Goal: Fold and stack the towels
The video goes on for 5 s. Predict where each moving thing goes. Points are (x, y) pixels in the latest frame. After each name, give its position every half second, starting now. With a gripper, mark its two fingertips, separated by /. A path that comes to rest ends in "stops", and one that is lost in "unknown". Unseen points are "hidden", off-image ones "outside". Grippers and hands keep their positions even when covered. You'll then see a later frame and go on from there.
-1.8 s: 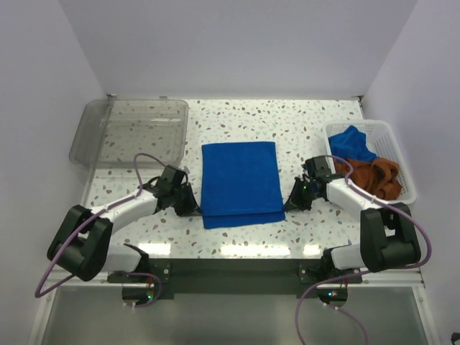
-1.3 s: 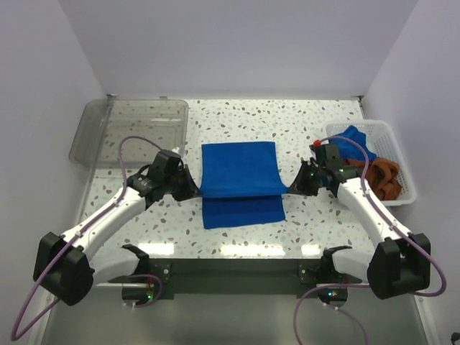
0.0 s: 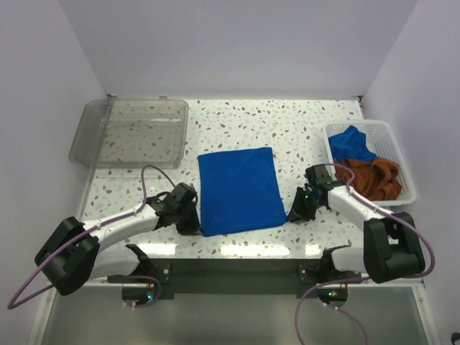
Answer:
blue towel: (241, 192) (240, 192) (239, 193) (239, 193) (240, 194) (243, 198) stops
robot's left gripper: (201, 233)/(202, 232) (193, 229)/(201, 227) (197, 219)/(201, 219) (212, 219)/(216, 218) (204, 234)/(205, 234) (204, 235)/(204, 235) (205, 219)/(215, 218) (217, 167)/(222, 167) (212, 164)/(215, 163) (207, 155)/(221, 156) (208, 134)/(220, 145)
robot's right gripper: (287, 219)/(290, 220) (284, 210)/(290, 212) (270, 217)/(275, 218) (270, 221)/(275, 221) (270, 222)/(275, 222) (275, 231)/(283, 233) (273, 204)/(281, 206) (272, 169)/(276, 169) (276, 167)/(278, 168) (277, 159)/(285, 159) (274, 156)/(281, 150)

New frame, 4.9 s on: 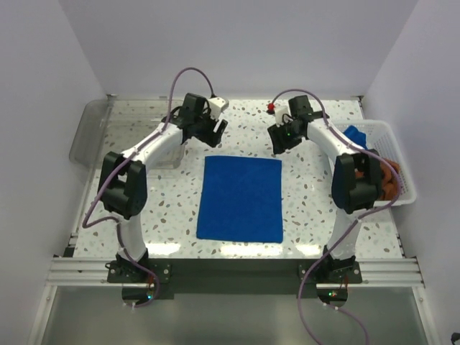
blue towel: (241, 199) (241, 199) (241, 199) (241, 199) (241, 199) (241, 198) (244, 188) (247, 172) (247, 175) (248, 180) (248, 187)
robot's left gripper: (206, 132)/(220, 142) (211, 144)/(220, 155) (214, 146)/(222, 157) (213, 151)/(220, 160) (212, 155)/(216, 159) (212, 158)/(212, 158) (210, 153)/(210, 153) (208, 131)/(208, 131) (207, 142)/(207, 142) (206, 159)/(206, 159) (210, 178)/(210, 178)
robot's right gripper: (275, 153)/(283, 148) (273, 159)/(278, 153) (274, 166)/(278, 161) (276, 164)/(276, 164) (276, 164)/(276, 164) (276, 164)/(276, 164) (279, 150)/(279, 150) (282, 134)/(282, 134) (283, 136)/(283, 136) (284, 148)/(284, 148) (291, 162)/(291, 162)

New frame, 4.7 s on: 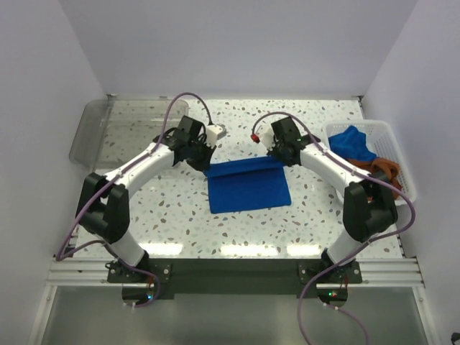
robot's left gripper: (209, 168)/(209, 168) (209, 180)/(209, 180) (209, 184)/(209, 184) (210, 197)/(210, 197) (209, 204)/(212, 205) (214, 199)/(223, 204) (216, 215)/(219, 216) (213, 218)/(217, 218) (216, 201)/(220, 201) (207, 216)/(211, 215) (186, 186)/(205, 183)
robot's right gripper: (289, 157)/(289, 157) (292, 171)/(292, 171) (291, 179)/(291, 179) (291, 188)/(291, 188) (289, 192)/(292, 189) (284, 186)/(290, 182) (278, 198)/(284, 196) (286, 198)/(292, 198) (286, 200)/(291, 200) (287, 201)/(293, 201) (253, 187)/(267, 180)

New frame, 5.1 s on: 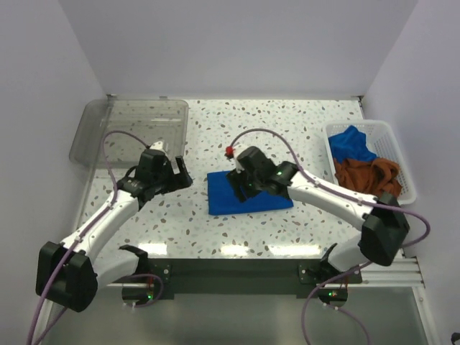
blue towel: (249, 190) (249, 190) (247, 192) (246, 193) (244, 193) (243, 194) (240, 188) (222, 162) (186, 132) (167, 132) (155, 137)
robot's left gripper: (170, 186)/(192, 181) (156, 199)/(178, 192) (159, 199)/(181, 192) (178, 200)/(197, 191) (195, 202)/(211, 191) (203, 203)/(213, 194) (210, 194)/(210, 194) (199, 144)/(199, 144) (167, 111)/(167, 111) (135, 126)/(135, 126) (125, 133)/(125, 133)
robot's right gripper: (236, 195)/(249, 186) (209, 214)/(216, 204) (214, 211)/(214, 210) (212, 208)/(212, 208) (211, 208)/(211, 208) (210, 207)/(210, 207) (204, 214)/(215, 203) (223, 216)/(241, 200) (240, 221)/(259, 205) (237, 217)/(256, 200) (237, 218)/(255, 201)

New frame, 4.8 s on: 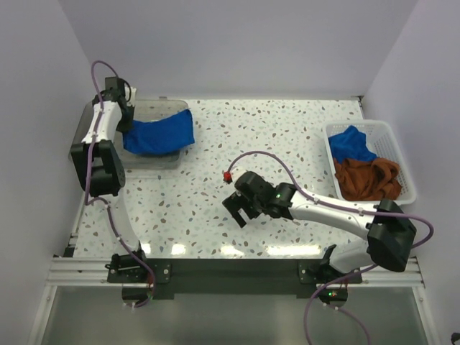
blue towel: (160, 134) (145, 143) (142, 143) stops
brown towel: (367, 178) (367, 178) (367, 178) (367, 178) (367, 178) (367, 178) (367, 178) (367, 178) (362, 177) (348, 168) (276, 157)
robot's left gripper: (126, 132)/(126, 132) (119, 136)/(119, 136) (104, 142)/(114, 144) (107, 124)/(126, 123) (144, 133)/(155, 131) (164, 142)/(172, 141) (166, 142)/(175, 141) (143, 127)/(167, 124) (148, 163)/(171, 161) (147, 161)/(171, 160) (151, 159)/(173, 157)
robot's right gripper: (237, 218)/(254, 201) (237, 218)/(255, 201) (237, 217)/(254, 200) (253, 195)/(274, 183) (281, 165)/(307, 160) (288, 167)/(313, 165) (295, 162)/(320, 160) (333, 147)/(357, 156) (344, 176)/(346, 177) (349, 121)/(349, 121) (274, 85)/(275, 85)

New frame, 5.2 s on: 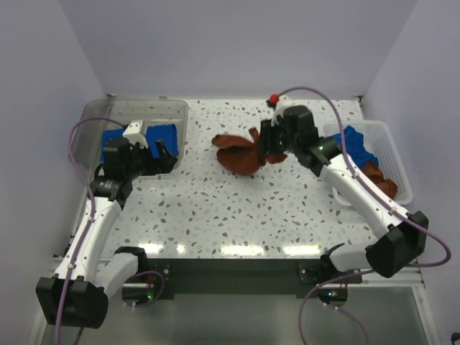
brown towel: (246, 153) (238, 172) (238, 172) (237, 172) (234, 173) (230, 177) (230, 178) (230, 179) (238, 159) (253, 119) (251, 99)
robot's left gripper: (154, 160)/(176, 159) (186, 178)/(205, 179) (204, 187)/(218, 188) (211, 185)/(211, 185) (202, 187)/(202, 187) (199, 202)/(199, 202) (197, 204)/(197, 204) (197, 204)/(197, 204) (196, 171)/(196, 171) (198, 78)/(198, 78) (180, 43)/(180, 43)
robot's right gripper: (256, 142)/(264, 140) (262, 188)/(276, 182) (256, 193)/(269, 187) (254, 199)/(266, 192) (265, 164)/(278, 162) (254, 192)/(264, 190) (247, 196)/(255, 194) (246, 200)/(250, 199) (267, 167)/(267, 167) (307, 82)/(307, 82) (336, 59)/(336, 59)

